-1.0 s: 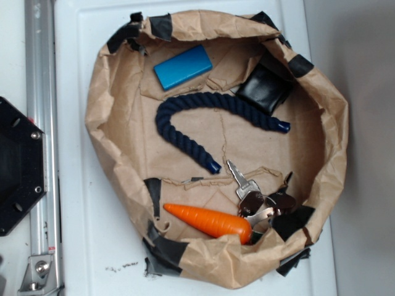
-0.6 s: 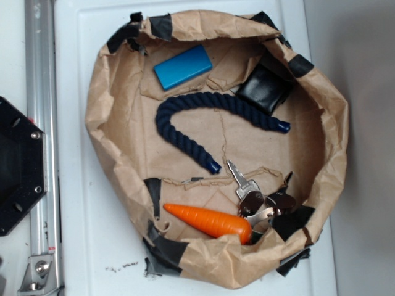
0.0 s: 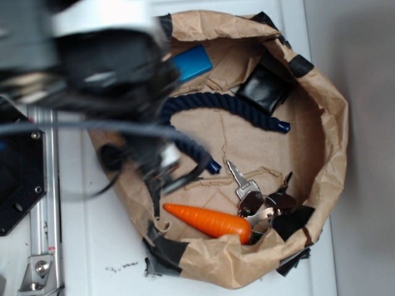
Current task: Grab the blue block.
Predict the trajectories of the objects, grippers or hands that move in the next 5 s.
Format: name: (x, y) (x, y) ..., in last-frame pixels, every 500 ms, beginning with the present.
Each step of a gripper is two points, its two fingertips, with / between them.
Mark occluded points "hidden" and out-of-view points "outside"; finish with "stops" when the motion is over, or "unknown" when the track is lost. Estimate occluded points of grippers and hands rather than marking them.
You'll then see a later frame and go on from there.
blue block: (183, 67) hidden hidden hidden hidden hidden hidden (183, 67) (184, 69) (186, 74) (189, 76)
orange toy carrot: (216, 224) (216, 224) (216, 224) (216, 224) (216, 224) (216, 225) (216, 226) (216, 226) (214, 230) (211, 236) (211, 236)
brown paper bag: (217, 148) (217, 148) (218, 148) (219, 147) (218, 148) (218, 148) (223, 147) stops
robot gripper: (159, 162)/(116, 105) (196, 134)/(157, 79) (214, 126)/(170, 76) (248, 114)/(193, 74) (241, 125)/(189, 80) (238, 117)/(187, 72) (225, 94)/(182, 46) (219, 92)/(180, 47) (218, 96)/(179, 50) (221, 103)/(181, 55) (219, 104)/(180, 55)

